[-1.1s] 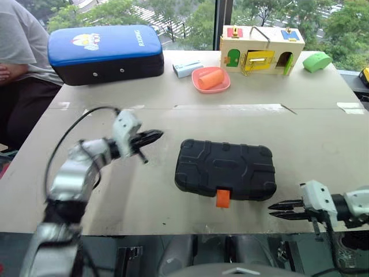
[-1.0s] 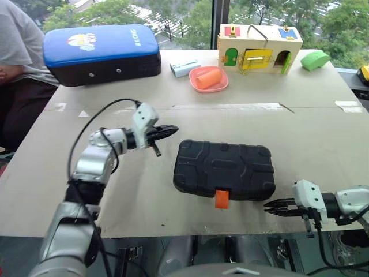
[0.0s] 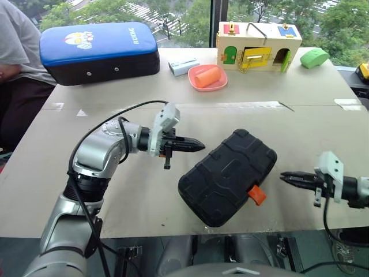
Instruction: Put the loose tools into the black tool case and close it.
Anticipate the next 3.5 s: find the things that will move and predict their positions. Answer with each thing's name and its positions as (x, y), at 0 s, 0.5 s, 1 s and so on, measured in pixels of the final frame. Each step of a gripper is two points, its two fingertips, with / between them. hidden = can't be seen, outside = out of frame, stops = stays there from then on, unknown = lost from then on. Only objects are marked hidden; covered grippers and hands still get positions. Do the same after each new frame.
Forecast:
left gripper: (205, 145)/(205, 148) (217, 161)/(216, 163) (222, 167)/(221, 169) (224, 168)/(223, 171) (226, 166)/(225, 168) (228, 161)/(227, 163) (219, 161)/(218, 168) (145, 151)/(149, 173)
right gripper: (280, 174)/(280, 178) (267, 186)/(267, 191) (254, 188)/(254, 192) (254, 194)/(254, 198) (254, 199)/(253, 202) (250, 191)/(249, 195) (258, 180)/(259, 191) (314, 159)/(319, 193)

